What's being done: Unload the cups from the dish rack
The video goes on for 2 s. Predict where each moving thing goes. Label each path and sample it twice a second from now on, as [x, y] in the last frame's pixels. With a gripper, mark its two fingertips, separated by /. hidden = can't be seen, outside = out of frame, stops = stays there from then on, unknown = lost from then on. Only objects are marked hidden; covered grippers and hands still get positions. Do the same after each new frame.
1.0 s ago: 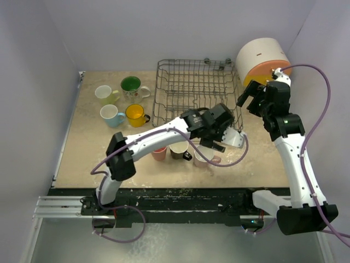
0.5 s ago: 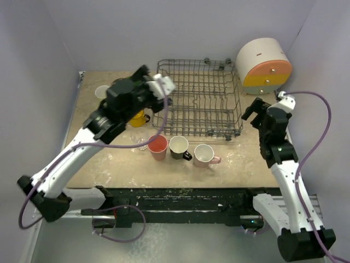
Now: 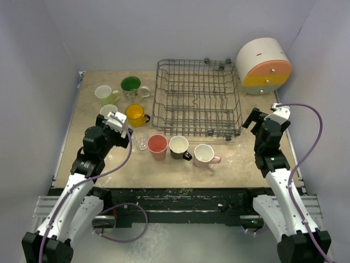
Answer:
robot's left gripper: [110, 122]/[129, 131] [111, 135]/[129, 142] [110, 140]/[128, 146] [106, 142]/[125, 145] [105, 141]/[124, 144]
robot's right gripper: [251, 115]/[272, 123] [260, 122]/[277, 135] [259, 130]/[277, 141] [253, 137]/[271, 146] [239, 131]/[259, 132]

